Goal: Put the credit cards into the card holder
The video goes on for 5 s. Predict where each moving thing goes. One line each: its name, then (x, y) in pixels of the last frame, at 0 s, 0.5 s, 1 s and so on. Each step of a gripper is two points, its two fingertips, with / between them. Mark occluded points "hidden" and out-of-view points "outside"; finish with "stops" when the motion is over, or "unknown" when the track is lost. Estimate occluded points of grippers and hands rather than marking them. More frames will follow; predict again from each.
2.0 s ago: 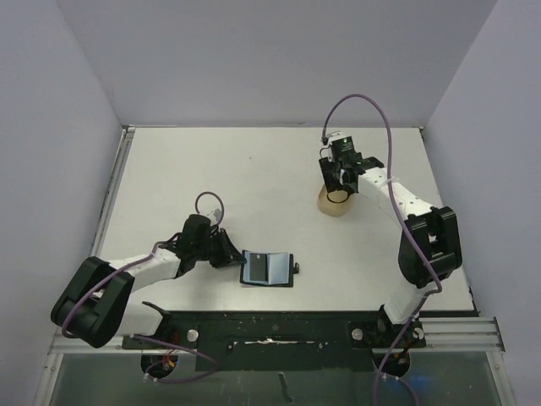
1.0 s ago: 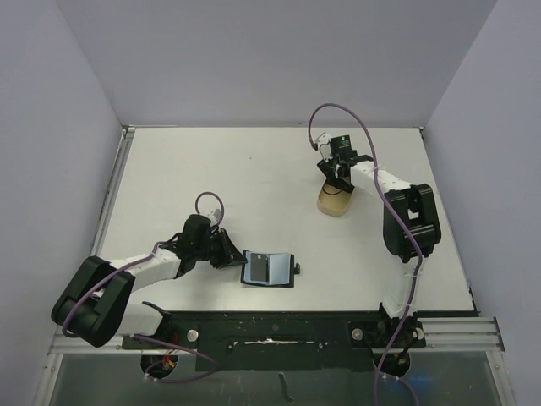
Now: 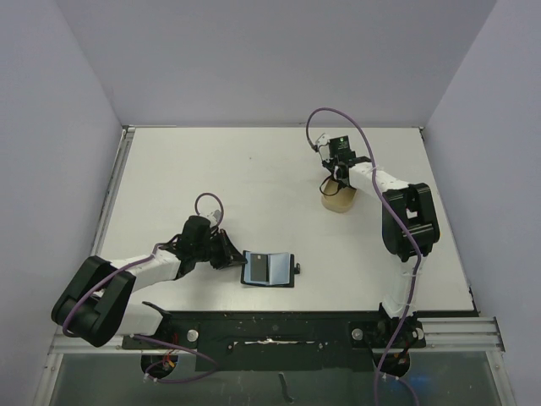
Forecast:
black credit card: hidden hidden hidden hidden (291, 223) (288, 244) (283, 257) (276, 256) (274, 256) (275, 253) (272, 251)
black credit card: hidden hidden hidden hidden (291, 223) (288, 244) (283, 257) (276, 256) (274, 256) (275, 253) (272, 251)
robot's left gripper: (247, 261)/(247, 261) (247, 261)/(247, 261) (247, 262)/(247, 262) (243, 255)/(248, 252) (240, 251)/(247, 247) (242, 269)/(245, 267) (245, 270)/(245, 270) (245, 273)/(245, 273) (246, 273)/(246, 272) (241, 260)/(252, 254) (249, 253)/(259, 248)
robot's right gripper: (348, 174)/(352, 170) (350, 173)/(351, 173) (349, 169)/(349, 169) (322, 186)/(322, 186) (284, 240)/(284, 240) (290, 258)/(290, 258) (287, 257)/(287, 257) (278, 257)/(278, 257) stops

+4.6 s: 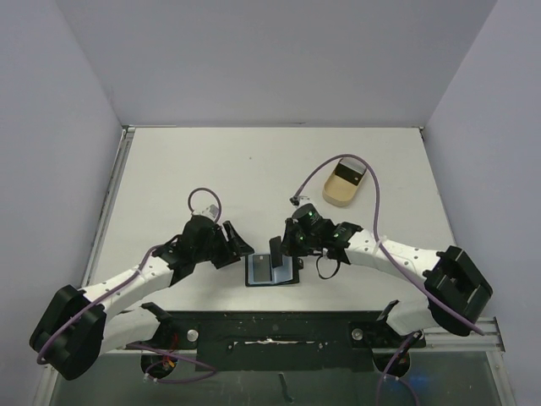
black credit card: (276, 252) (271, 250) (267, 248) (265, 247) (264, 251) (265, 251) (269, 248) (271, 247) (272, 248) (269, 250) (265, 254)
black credit card: (276, 252) (271, 250) (267, 248) (265, 247) (265, 250) (267, 250) (270, 247) (276, 246) (282, 247) (297, 242) (297, 250)
robot's left gripper: (242, 257)/(253, 251) (252, 250)/(262, 246) (259, 246)/(264, 244) (263, 242)/(263, 242) (264, 246)/(264, 246) (263, 247)/(263, 247) (263, 256)/(265, 256) (264, 257)/(265, 257) (264, 257)/(264, 257) (261, 256)/(261, 256) (258, 253)/(258, 253)
robot's right gripper: (280, 251)/(280, 251) (277, 251)/(277, 251) (273, 248)/(273, 248) (270, 247)/(273, 247) (266, 250)/(269, 249) (266, 251)/(267, 251) (271, 248)/(271, 248) (274, 244)/(275, 244) (282, 245)/(282, 245) (298, 242)/(299, 242) (295, 251)/(295, 251)

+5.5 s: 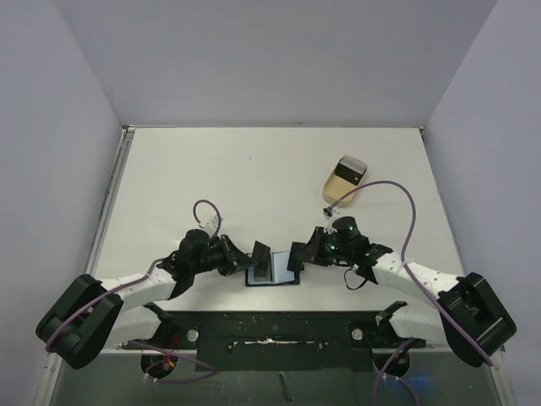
black credit card: (261, 259) (264, 263) (267, 264) (268, 264) (269, 264) (271, 265) (271, 265) (271, 264) (273, 263) stops
black credit card: (296, 257) (296, 262) (297, 265) (298, 265) (298, 266) (298, 266) (299, 266) (300, 267) stops
robot's left gripper: (257, 263)/(257, 263) (259, 271)/(259, 271) (263, 271)/(263, 271) (265, 269)/(265, 269) (266, 270)/(266, 270) (266, 273)/(266, 273) (265, 272)/(265, 272) (266, 272)/(266, 272) (269, 271)/(269, 271) stops
robot's right gripper: (296, 258)/(296, 258) (296, 267)/(296, 267) (297, 266)/(297, 266) (298, 267)/(298, 267) (298, 267)/(298, 267) (298, 267)/(298, 267) (300, 268)/(300, 268) (300, 267)/(300, 267) (303, 269)/(303, 269) stops

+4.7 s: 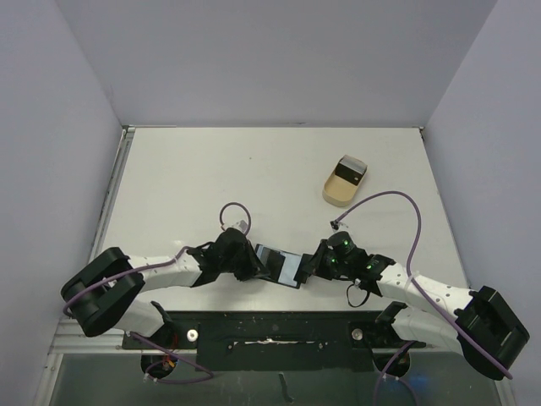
robot's left gripper: (269, 274)/(269, 274) (273, 273)/(273, 273) (275, 271)/(275, 271) (276, 271)/(276, 271) (271, 273)/(275, 272) (274, 272)/(275, 272) (275, 273)/(276, 273) (276, 274)/(276, 274) (267, 271)/(274, 269) (268, 268)/(276, 266) (279, 267)/(285, 266)

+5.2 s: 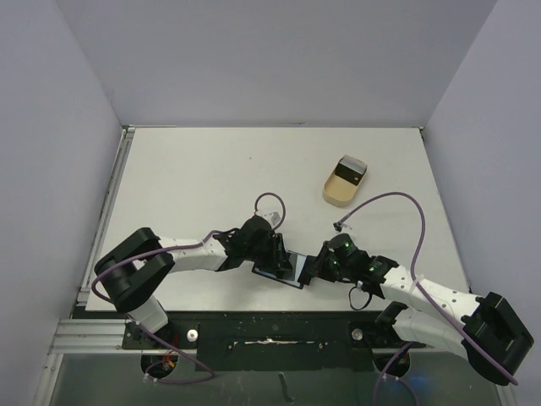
robot's left gripper: (286, 269)/(291, 268) (286, 265)/(292, 265) (278, 257)/(285, 257) (282, 256)/(290, 256) (289, 259)/(296, 259) (279, 255)/(289, 255) (281, 258)/(292, 258) (291, 263)/(301, 263) (284, 256)/(295, 256) (283, 259)/(294, 259) (286, 261)/(297, 261)

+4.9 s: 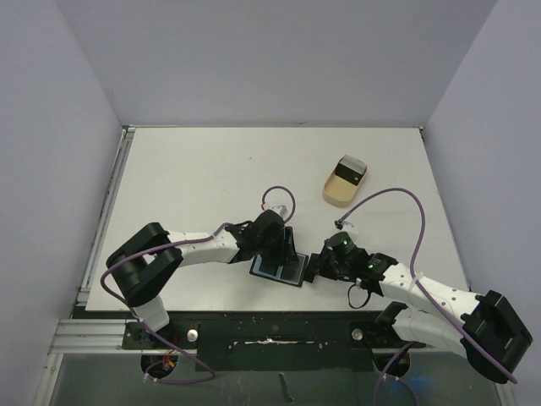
black credit card: (312, 268) (312, 267) (312, 266) (312, 266) (312, 266) (312, 266) (312, 266) (314, 264) (319, 253) (296, 254) (292, 261)
robot's left gripper: (286, 261)/(298, 261) (267, 243)/(280, 241) (258, 253)/(271, 251) (261, 254)/(274, 252) (260, 256)/(273, 254) (263, 257)/(276, 254) (269, 259)/(281, 256) (284, 262)/(295, 260) (278, 255)/(289, 252) (251, 252)/(260, 250) (245, 264)/(251, 263)
robot's right gripper: (312, 268)/(312, 268) (313, 268)/(313, 268) (313, 267)/(313, 267) (313, 267)/(313, 267) (313, 267)/(313, 267) (313, 267)/(313, 267) (313, 267)/(313, 267) (312, 266)/(312, 266) (320, 253)/(320, 253) (295, 254)/(295, 254) (291, 261)/(291, 261)

